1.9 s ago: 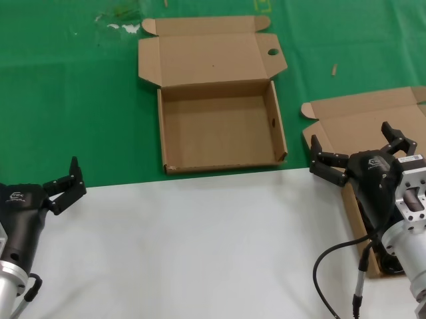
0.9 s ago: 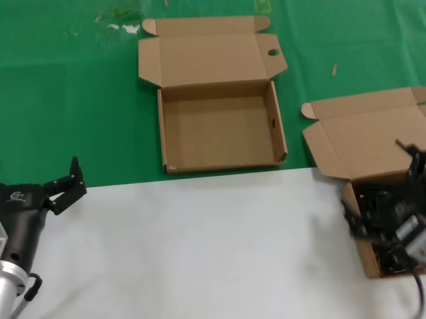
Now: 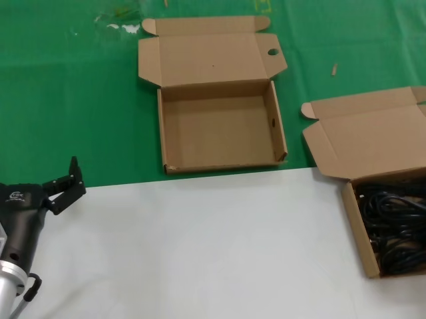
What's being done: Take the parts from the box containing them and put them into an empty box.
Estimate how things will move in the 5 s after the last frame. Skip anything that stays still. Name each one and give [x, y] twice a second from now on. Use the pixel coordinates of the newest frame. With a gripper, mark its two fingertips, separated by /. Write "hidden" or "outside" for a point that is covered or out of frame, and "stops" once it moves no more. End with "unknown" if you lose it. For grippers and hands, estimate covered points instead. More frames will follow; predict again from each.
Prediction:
bundled black power cord: [417, 207] [417, 207] [417, 207] [417, 207] [417, 203] [418, 195] [366, 146] [269, 118] [222, 108] [220, 106] [216, 104]
robot's right gripper: outside outside [421, 235]/outside [420, 228]/[425, 185] [422, 214]/[424, 197] [422, 200]/[423, 189] [373, 152]/[376, 140] [239, 120]/[240, 109] [225, 110]/[225, 99] [226, 111]/[226, 100] [227, 120]/[227, 92]

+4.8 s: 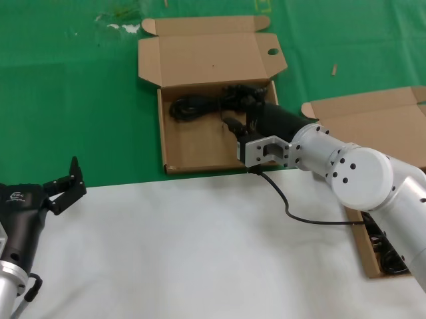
robot's right gripper: [227, 116]/[226, 95] [229, 127]/[229, 86] [229, 137]/[238, 82] [233, 140]/[263, 83] [247, 139]/[294, 91] [272, 138]/[332, 104] [306, 139]/[373, 121] [318, 140]/[387, 128] stops

